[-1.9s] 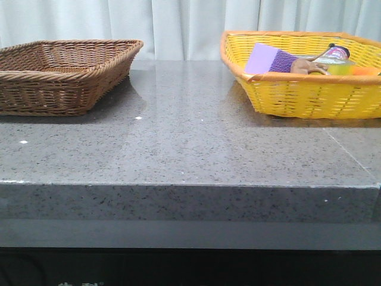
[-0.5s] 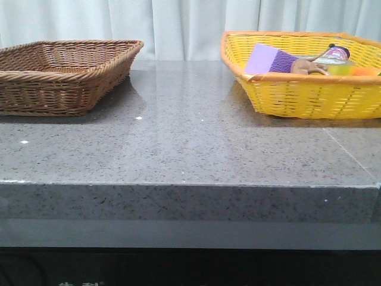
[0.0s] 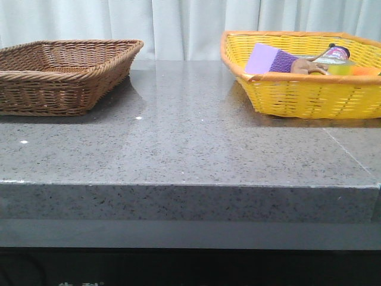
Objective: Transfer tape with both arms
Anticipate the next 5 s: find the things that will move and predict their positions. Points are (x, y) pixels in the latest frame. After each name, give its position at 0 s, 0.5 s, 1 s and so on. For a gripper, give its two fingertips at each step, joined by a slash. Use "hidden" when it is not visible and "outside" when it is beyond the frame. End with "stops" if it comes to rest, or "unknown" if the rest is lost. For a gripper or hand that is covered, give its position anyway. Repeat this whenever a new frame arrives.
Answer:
robot's right gripper: outside outside outside outside outside outside (337, 37)/(364, 44) (327, 57)/(353, 64) (330, 67)/(348, 71) (335, 63)/(348, 66) outside/(363, 1)

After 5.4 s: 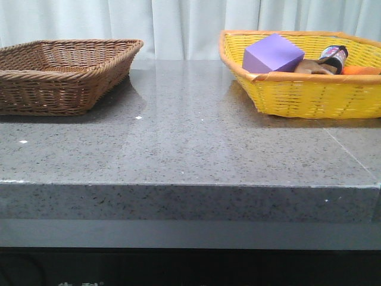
yellow tape roll: hidden (184, 26) (150, 106) (149, 119) (148, 126) stops
purple foam block: (273, 58) (275, 59) (284, 61) (290, 67) stops
robot's left gripper: outside outside outside outside outside outside outside outside outside outside/(13, 9) (77, 96)/(125, 84)
robot's right gripper: outside (194, 11)/(210, 14) (173, 89)/(188, 89) (172, 92)/(190, 91) (168, 39)/(189, 42) (193, 6)/(193, 6) outside outside stops

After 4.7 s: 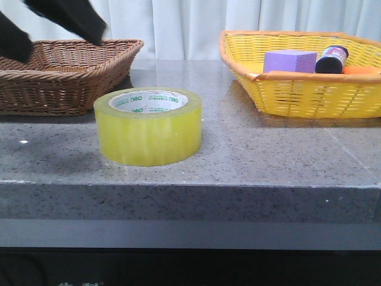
yellow tape roll: (148, 126) (148, 129) (149, 132) (157, 109) (165, 26) (88, 7) (55, 40) (44, 64) (46, 70) stops
robot's left gripper: (34, 53)/(84, 39) (86, 117)/(134, 106) (102, 118)/(125, 113) (118, 113)/(132, 111) (133, 7)/(146, 3) outside outside/(11, 18) (7, 55)/(25, 54) (10, 28)/(17, 27) outside outside

